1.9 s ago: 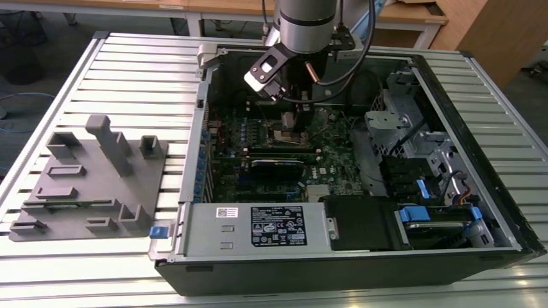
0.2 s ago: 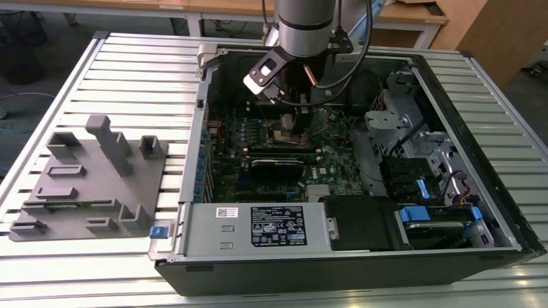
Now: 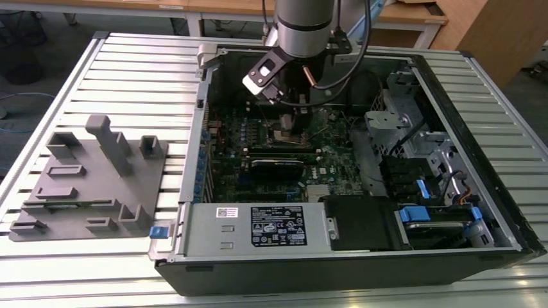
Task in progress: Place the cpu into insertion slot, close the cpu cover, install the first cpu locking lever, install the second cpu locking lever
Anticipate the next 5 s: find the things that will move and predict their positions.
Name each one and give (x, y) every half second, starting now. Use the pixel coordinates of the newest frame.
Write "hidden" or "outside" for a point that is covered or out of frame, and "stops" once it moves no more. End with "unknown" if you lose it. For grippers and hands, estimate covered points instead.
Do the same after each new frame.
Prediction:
silver CPU chip: (292, 121) (291, 123) (291, 124) (290, 125) (290, 126) (289, 127) (289, 127) (288, 128) stops

